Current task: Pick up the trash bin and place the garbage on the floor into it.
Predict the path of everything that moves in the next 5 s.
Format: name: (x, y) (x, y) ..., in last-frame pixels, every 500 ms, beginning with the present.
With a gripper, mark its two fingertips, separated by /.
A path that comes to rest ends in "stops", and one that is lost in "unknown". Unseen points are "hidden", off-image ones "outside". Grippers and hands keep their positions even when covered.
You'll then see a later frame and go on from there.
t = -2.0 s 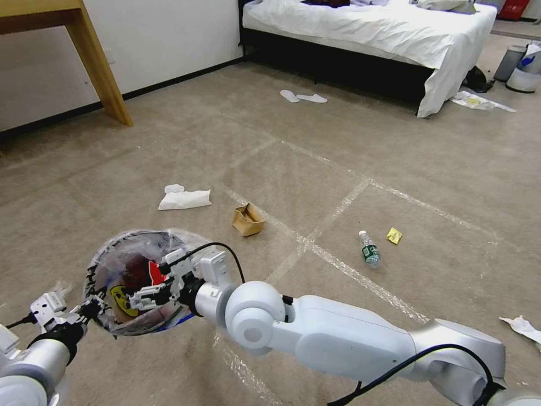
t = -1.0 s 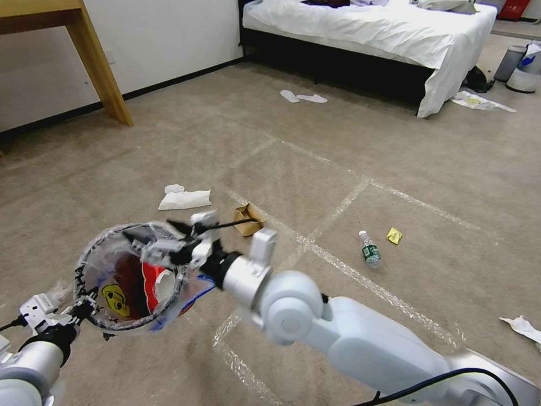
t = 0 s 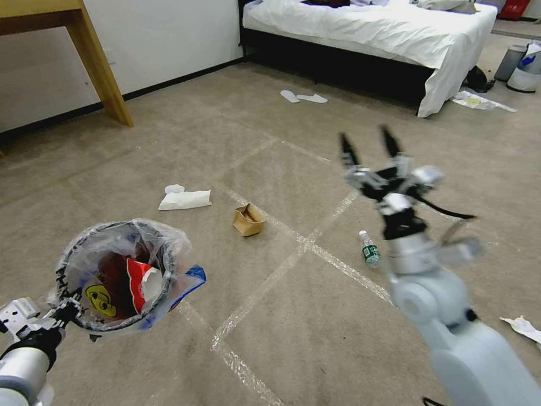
clear water bottle with green label: (369, 250) (369, 250) (369, 250) (374, 261) (380, 277) (387, 297) (389, 303) (390, 306) stops
brown paper bag: (249, 220) (249, 220) (249, 220) (248, 229) (247, 244) (247, 259) (247, 264) stops
robot's right gripper: (386, 128)/(345, 136) (441, 183)/(390, 186) (435, 189)/(385, 191) (428, 193)/(378, 196) (432, 194)/(381, 197) (427, 194)/(377, 198) (428, 204)/(381, 203) (441, 278)/(401, 276) (423, 316)/(388, 315) (407, 312)/(376, 310) (399, 314)/(374, 312)

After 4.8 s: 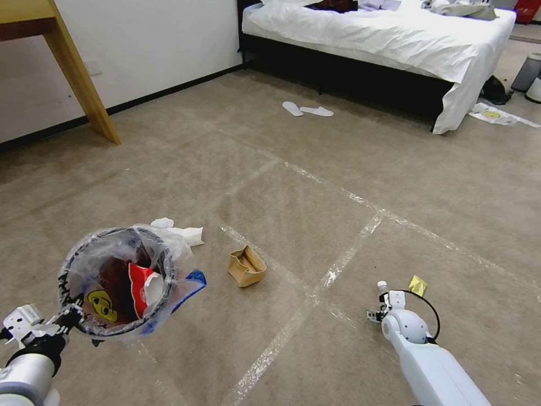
trash bin with plastic liner: (126, 282) (127, 284) (134, 284) (147, 281) (170, 278) (172, 277) (168, 276) (165, 276) (163, 275) (162, 278) (164, 280)
clear water bottle with green label: (391, 308) (393, 309) (381, 283) (324, 202) (232, 175) (185, 202) (150, 239) (141, 251) (145, 255) (145, 258) (144, 260)
robot's left gripper: (81, 296)/(82, 296) (83, 299)/(83, 299) (88, 299)/(88, 299) (94, 295)/(94, 295) (124, 288)/(125, 288) (130, 287)/(130, 287) (127, 286)/(128, 286) (125, 286)/(125, 286) stops
robot's right gripper: (403, 314)/(373, 311) (396, 314)/(377, 312) (399, 308)/(391, 306) (366, 244)/(358, 244) (242, 173)/(233, 175) (122, 244)/(110, 250) (130, 266)/(120, 272) (141, 257)/(131, 263) (145, 260)/(136, 266) (146, 263)/(136, 269) (156, 259)/(134, 273)

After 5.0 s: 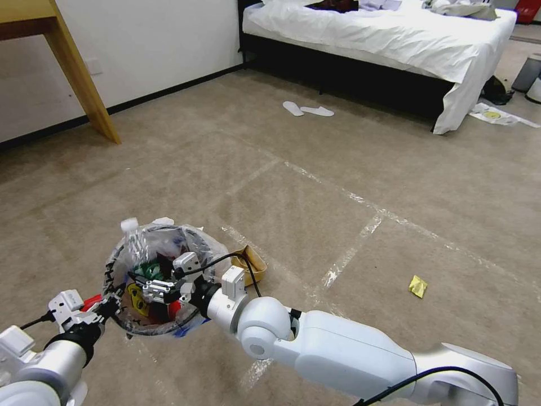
trash bin with plastic liner: (164, 280) (162, 278) (161, 275) (159, 275) (153, 277) (147, 278) (142, 279) stops
clear water bottle with green label: (144, 260) (146, 298) (146, 296) (145, 295) (138, 297) (132, 298) (126, 299) stops
brown paper bag: (247, 266) (247, 266) (247, 266) (247, 266) (247, 266) (247, 266) (247, 269) (247, 273) (245, 288) (244, 298) (245, 303)
robot's left gripper: (123, 286)/(123, 285) (122, 285)/(123, 285) (122, 285)/(122, 285) (121, 286)/(122, 285) (120, 286)/(120, 286) (105, 289)/(106, 289) (96, 290)/(96, 290) stops
robot's right gripper: (156, 259)/(134, 273) (165, 253)/(127, 277) (167, 242)/(127, 265) (172, 215)/(131, 233) (192, 169)/(151, 183) (382, 115)/(342, 121) (398, 179)/(358, 185) (392, 184)/(353, 190) (389, 184)/(350, 191) (386, 187)/(347, 193) (384, 188)/(345, 195)

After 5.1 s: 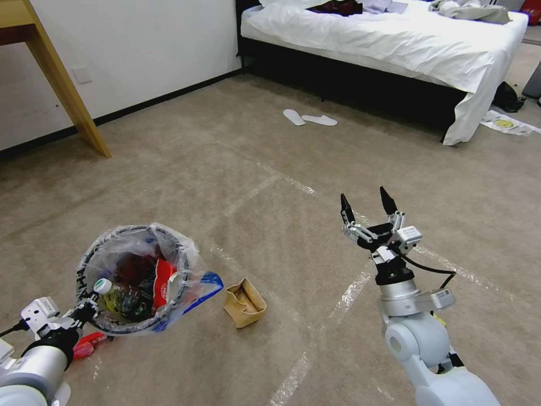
trash bin with plastic liner: (139, 280) (140, 278) (131, 281) (95, 295) (88, 295) (86, 295) (89, 296) (91, 296) (96, 295) (105, 291) (124, 289)
clear water bottle with green label: (123, 299) (124, 298) (114, 301) (75, 319) (69, 319) (68, 320) (70, 321) (72, 322) (77, 320) (86, 314) (106, 309)
brown paper bag: (245, 304) (245, 304) (245, 304) (245, 304) (245, 304) (245, 304) (245, 304) (246, 304) (247, 295) (249, 274) (206, 230)
robot's left gripper: (97, 291)/(97, 291) (98, 290)/(98, 290) (86, 294)/(87, 294) (48, 314)/(48, 314) (42, 316)/(42, 315) (41, 317)/(41, 316) (41, 318)/(42, 318) (41, 319)/(42, 319) (47, 317)/(47, 317) (57, 311)/(57, 311) (81, 305)/(81, 304)
robot's right gripper: (383, 191)/(344, 198) (384, 191)/(345, 198) (381, 189)/(342, 197) (316, 224)/(286, 225) (266, 274)/(236, 277) (268, 291)/(240, 297) (270, 294)/(244, 299) (258, 297)/(244, 300) (253, 297)/(253, 297) (256, 275)/(256, 275) (233, 183)/(233, 183)

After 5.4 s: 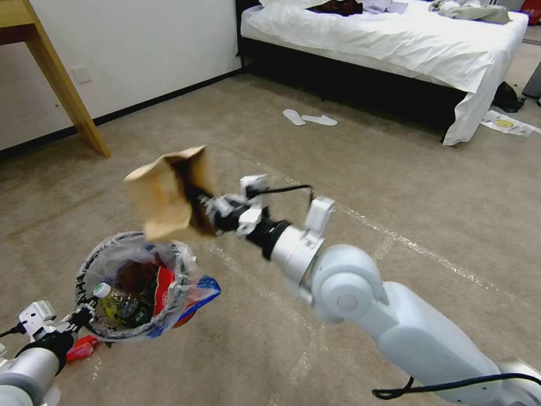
brown paper bag: (172, 195) (146, 263) (127, 297) (122, 281) (129, 275) (138, 282) (141, 293) (141, 291) (139, 290) (137, 290) (134, 288)
robot's right gripper: (190, 190)/(190, 190) (148, 286)/(147, 286) (143, 284)/(142, 284) (140, 270)/(139, 270) (147, 264)/(146, 264) (154, 268)/(151, 270) (162, 265)/(136, 281) (160, 253)/(116, 276) (155, 251)/(110, 273) (142, 253)/(94, 276) (153, 193)/(105, 203)

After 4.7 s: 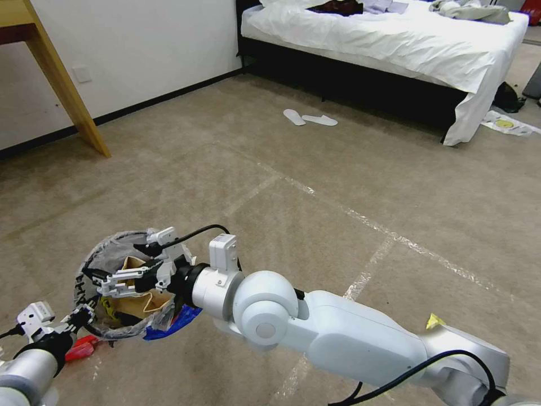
trash bin with plastic liner: (134, 285) (131, 284) (127, 283) (121, 283) (115, 279) stops
clear water bottle with green label: (123, 302) (117, 302) (111, 302) (104, 302) (98, 298) stops
brown paper bag: (136, 289) (132, 288) (128, 286) (121, 287) (117, 283) stops
robot's left gripper: (96, 298)/(96, 298) (92, 298)/(92, 298) (83, 297)/(83, 297) (73, 296)/(73, 296) (65, 293)/(65, 293) (69, 289)/(70, 289) (65, 292)/(66, 291) stops
robot's right gripper: (137, 244)/(87, 267) (168, 178)/(122, 184) (235, 124)/(199, 122) (400, 130)/(357, 135) (409, 179)/(366, 183) (407, 182)/(364, 187) (401, 184)/(359, 190) (397, 185)/(355, 191) (393, 186)/(351, 193) (392, 187)/(350, 194) (387, 188)/(345, 195)

